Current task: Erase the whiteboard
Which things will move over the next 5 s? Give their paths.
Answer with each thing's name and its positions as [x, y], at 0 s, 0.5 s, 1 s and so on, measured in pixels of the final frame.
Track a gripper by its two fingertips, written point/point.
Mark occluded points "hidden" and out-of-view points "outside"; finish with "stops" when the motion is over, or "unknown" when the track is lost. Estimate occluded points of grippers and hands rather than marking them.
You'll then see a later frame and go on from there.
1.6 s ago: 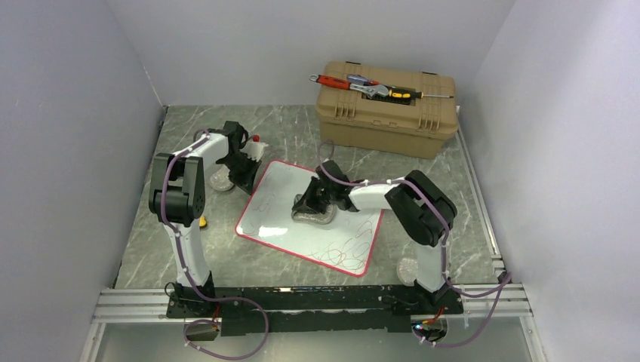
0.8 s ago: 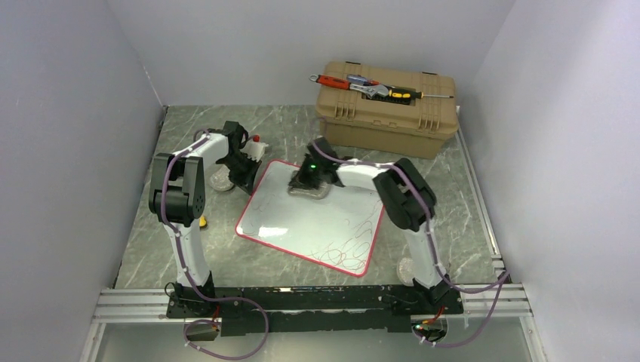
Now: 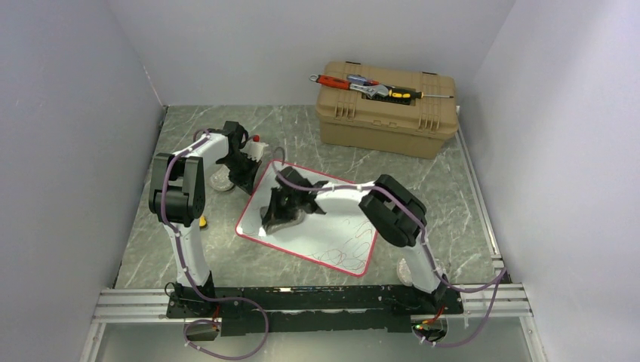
silver sponge pad: [283, 218] [282, 224] [284, 230] [303, 233] [318, 235] [310, 227] [309, 222] [344, 231] [357, 235] [356, 237] [359, 251]
robot's right gripper: [266, 224]/[266, 224] [273, 240]/[273, 240] [280, 239]/[280, 239] [262, 235]/[262, 235] [314, 244]/[315, 244] [268, 234]/[268, 234] [291, 219]/[291, 219] [337, 233]/[338, 233] [334, 237]/[334, 237] [336, 233]/[336, 233] [343, 257]/[343, 257]

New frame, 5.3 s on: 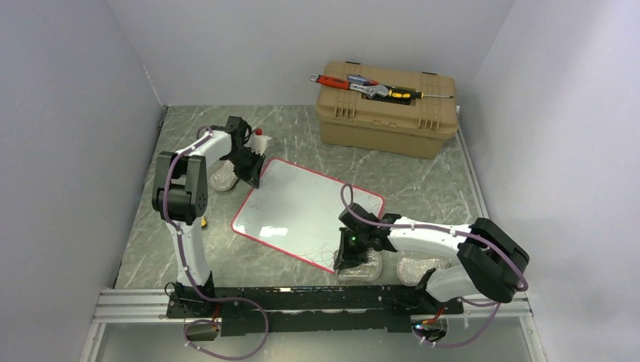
silver sponge pad: [359, 265] [352, 266] [347, 266] [341, 264] [329, 257] [332, 257] [313, 251] [335, 258] [327, 250] [313, 241] [369, 237]
robot's right gripper: [336, 267]/[336, 267] [328, 265]/[328, 265] [324, 264]/[325, 264] [323, 264]/[323, 264] [296, 254]/[296, 254] [314, 260]/[314, 260] [300, 255]/[300, 255] [303, 260]/[303, 260] [325, 253]/[325, 253] [297, 243]/[297, 243] [335, 229]/[335, 229]

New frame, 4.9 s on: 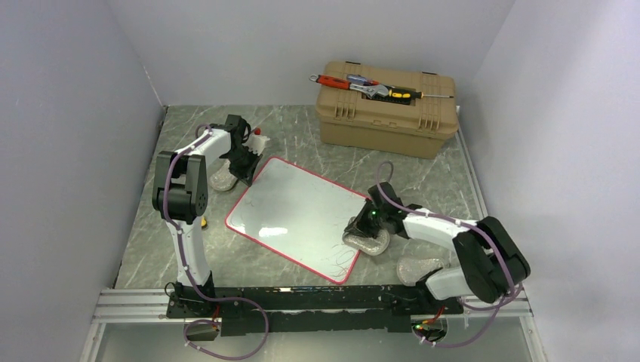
silver sponge pad: [367, 238] [377, 234] [374, 240] [356, 251] [356, 256] [319, 255] [353, 264] [337, 252] [315, 242] [350, 207] [382, 191]
robot's left gripper: [252, 186]/[252, 186] [252, 186]/[252, 186] [252, 186]/[252, 186] [252, 186]/[252, 186] [252, 186]/[252, 186] [252, 186]/[252, 186] [252, 186]/[252, 186] [252, 186]/[252, 186] [252, 186]/[252, 186] [255, 185]/[255, 185] [239, 219]/[239, 219]
robot's right gripper: [348, 232]/[348, 232] [337, 226]/[337, 226] [336, 235]/[336, 235] [352, 250]/[353, 250] [337, 257]/[337, 257] [294, 258]/[294, 258] [332, 269]/[333, 269] [283, 247]/[283, 247] [307, 248]/[307, 248] [333, 194]/[333, 194] [368, 191]/[368, 191]

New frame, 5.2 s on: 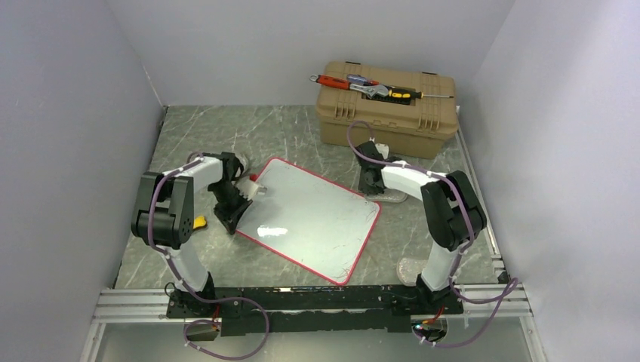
red-framed whiteboard: [304, 219] [303, 223] [301, 232] [300, 236] stops
silver sponge pad: [386, 192] [384, 203] [379, 232] [369, 234] [358, 201] [351, 192] [326, 183] [321, 180] [315, 177] [298, 176] [301, 184]
robot's left gripper: [234, 233]/[234, 233] [232, 229]/[232, 229] [244, 208]/[244, 208] [260, 196]/[260, 196] [265, 197]/[265, 197] [266, 204]/[266, 204] [267, 207]/[267, 207] [267, 209]/[267, 209] stops
robot's right gripper: [367, 192]/[368, 192] [366, 203]/[366, 203] [354, 239]/[354, 239] [356, 223]/[356, 223] [338, 198]/[338, 198] [334, 189]/[334, 189] [299, 178]/[299, 178] [311, 178]/[311, 178] [315, 184]/[315, 184] [274, 183]/[274, 183] [306, 177]/[306, 177]

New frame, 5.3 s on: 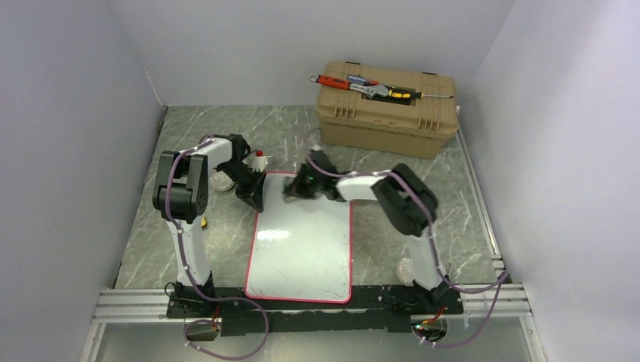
silver sponge pad: [303, 189] [293, 187] [294, 179] [299, 177] [303, 182] [304, 185] [334, 189] [351, 193] [350, 233] [348, 233] [355, 248]
robot's right gripper: [288, 194]/[288, 194] [295, 181]/[295, 181] [304, 186]/[304, 186] [269, 185]/[269, 185] [259, 183]/[259, 183] [286, 186]/[286, 186] [294, 191]/[294, 191] [332, 182]/[332, 182] [334, 245]/[334, 245] [325, 221]/[325, 221] [319, 223]/[319, 223]

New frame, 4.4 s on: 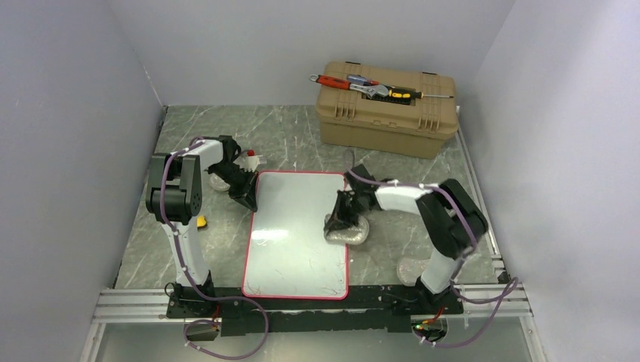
red-framed whiteboard: [298, 235] [298, 235] [298, 235] [298, 235] [297, 231] [290, 221] [285, 215] [287, 216] [294, 219] [299, 218] [300, 218]
silver sponge pad: [347, 231] [354, 246] [362, 262] [378, 266] [373, 259] [362, 230] [348, 222] [337, 237] [335, 254] [327, 267] [284, 258]
robot's left gripper: [256, 210]/[256, 210] [256, 210]/[256, 210] [245, 205]/[245, 205] [244, 231]/[244, 231] [249, 230]/[249, 230] [253, 190]/[253, 190] [247, 198]/[247, 198] [232, 218]/[232, 218] [242, 220]/[242, 220] [249, 218]/[249, 218] [249, 218]/[249, 218]
robot's right gripper: [327, 229]/[327, 229] [319, 213]/[319, 213] [341, 267]/[342, 267] [363, 270]/[363, 270] [350, 259]/[350, 259] [341, 217]/[341, 218] [332, 207]/[332, 207] [311, 248]/[312, 248] [314, 258]/[314, 258] [308, 278]/[309, 278] [259, 264]/[259, 264]

